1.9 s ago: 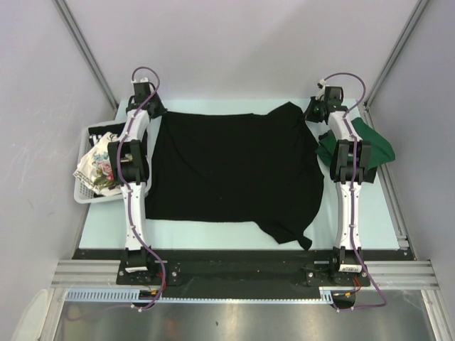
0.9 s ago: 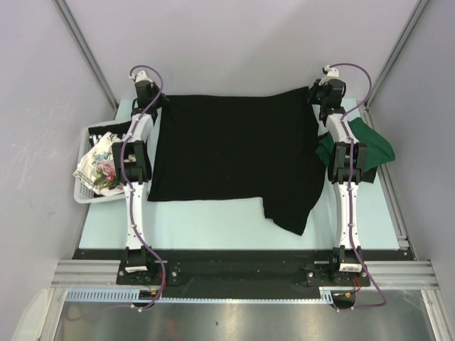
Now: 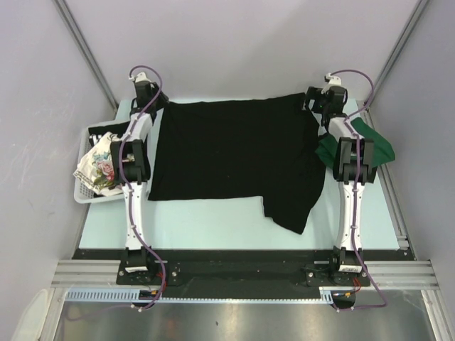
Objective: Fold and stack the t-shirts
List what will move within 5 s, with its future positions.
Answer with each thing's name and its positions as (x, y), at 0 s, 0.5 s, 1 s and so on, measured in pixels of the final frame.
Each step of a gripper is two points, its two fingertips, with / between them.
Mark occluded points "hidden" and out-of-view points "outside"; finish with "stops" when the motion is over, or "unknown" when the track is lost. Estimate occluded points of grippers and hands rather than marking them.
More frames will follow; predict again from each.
robot's left gripper: (161, 101)/(167, 98) (157, 109)/(167, 103) (171, 144)/(189, 139) (171, 164)/(189, 160) (178, 169)/(196, 167) (180, 171)/(199, 170) (184, 168)/(203, 168) (185, 166)/(204, 166) (186, 163)/(205, 163) (187, 162)/(206, 162) (188, 159)/(207, 159)
robot's right gripper: (302, 101)/(320, 103) (293, 99)/(316, 100) (300, 163)/(325, 166) (297, 196)/(322, 205) (292, 222)/(317, 231) (291, 228)/(316, 237) (293, 226)/(316, 236) (288, 224)/(310, 234) (285, 222)/(303, 230) (295, 223)/(300, 225) (297, 225)/(300, 227)

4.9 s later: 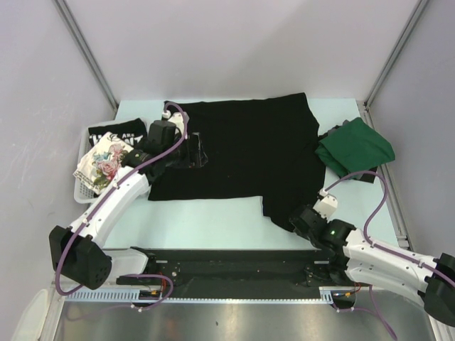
robot's left gripper: (188, 159)/(207, 159) (187, 159)/(206, 159) (187, 158)/(206, 158) (187, 157)/(206, 158) (187, 158)/(206, 158) (183, 172)/(202, 170) (167, 191)/(189, 189) (159, 201)/(181, 201) (154, 196)/(176, 197) (154, 195)/(176, 197) (156, 201)/(178, 203)
robot's right gripper: (297, 225)/(301, 226) (294, 228)/(298, 230) (291, 230)/(298, 234) (289, 229)/(292, 230) (297, 230)/(297, 230) (308, 226)/(308, 226) (309, 222)/(309, 222) (310, 221)/(310, 221) (315, 216)/(315, 216) (325, 220)/(325, 220) (326, 221)/(326, 221)

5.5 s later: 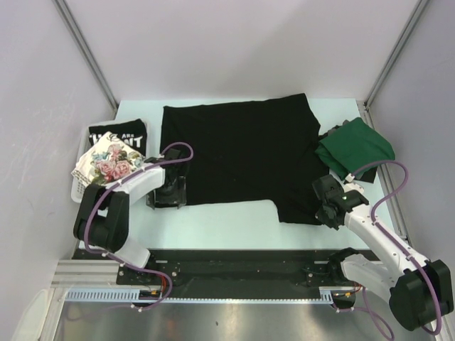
robot's left gripper: (155, 208)/(177, 207) (153, 206)/(174, 203) (156, 207)/(176, 203) (154, 207)/(174, 203) (154, 207)/(173, 202) (155, 207)/(172, 202) (150, 205)/(167, 200) (153, 206)/(169, 201) stops

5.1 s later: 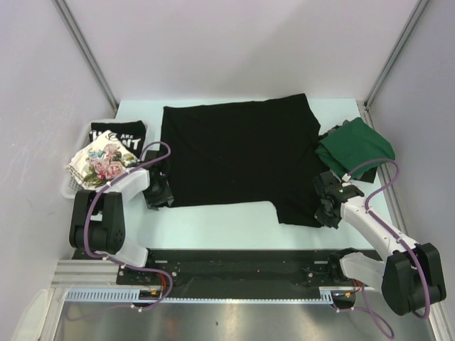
plain black t-shirt: (243, 156) (243, 156) (243, 156) (243, 156) (243, 156) (243, 156) (243, 155) (244, 152) (243, 146) (242, 140) (242, 138)
robot's left gripper: (158, 208)/(168, 205) (154, 206)/(163, 203) (152, 203)/(161, 200) (154, 202)/(162, 199) (154, 202)/(163, 200) (160, 201)/(160, 201) (158, 199)/(158, 199) (156, 188)/(156, 188) (155, 173)/(155, 173) (153, 168)/(153, 168) (156, 157)/(156, 157)
robot's right gripper: (325, 224)/(325, 224) (325, 224)/(325, 224) (325, 224)/(325, 224) (325, 224)/(325, 224) (325, 225)/(325, 225) (324, 225)/(324, 225) (326, 221)/(326, 221) (327, 204)/(327, 204) (335, 181)/(335, 181) (336, 159)/(336, 159) (331, 142)/(331, 142)

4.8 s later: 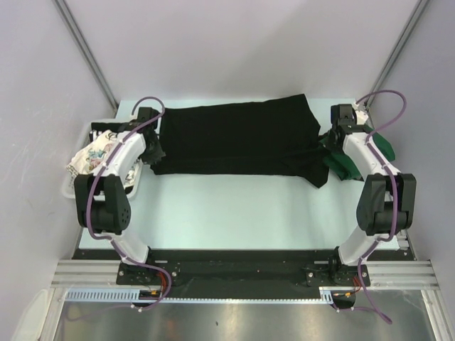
robot's left gripper: (155, 164)/(155, 164) (157, 152)/(157, 152) (159, 148)/(159, 148) (156, 149)/(162, 148) (152, 150)/(163, 147) (156, 163)/(167, 161) (161, 164)/(172, 162) (166, 167)/(166, 167) (157, 172)/(166, 170) (159, 163)/(171, 162) (164, 162)/(167, 162)
robot's right gripper: (334, 150)/(334, 150) (330, 133)/(330, 133) (328, 130)/(328, 130) (327, 131)/(329, 131) (325, 126)/(336, 130) (321, 111)/(334, 114) (326, 101)/(340, 105) (326, 101)/(341, 105) (330, 100)/(345, 105) (329, 102)/(345, 107) (332, 104)/(348, 109)

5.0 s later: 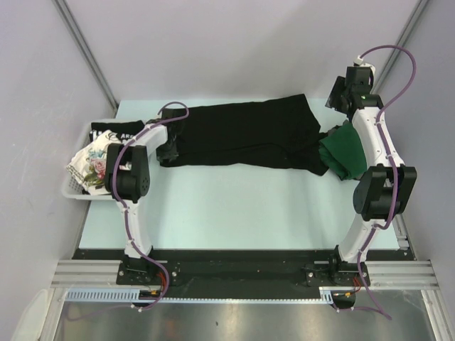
plain black t-shirt: (243, 134) (242, 134) (237, 139) (232, 142) stops
robot's left gripper: (163, 162)/(168, 162) (166, 162)/(166, 162) (159, 175)/(159, 175) (152, 180)/(152, 180) stops
robot's right gripper: (332, 104)/(348, 109) (332, 104)/(348, 109) (332, 104)/(348, 109) (325, 124)/(341, 129) (300, 153)/(317, 155) (302, 161)/(318, 163) (303, 164)/(314, 165) (308, 162)/(308, 162) (315, 154)/(315, 154) (313, 143)/(313, 143) (309, 135)/(309, 135)

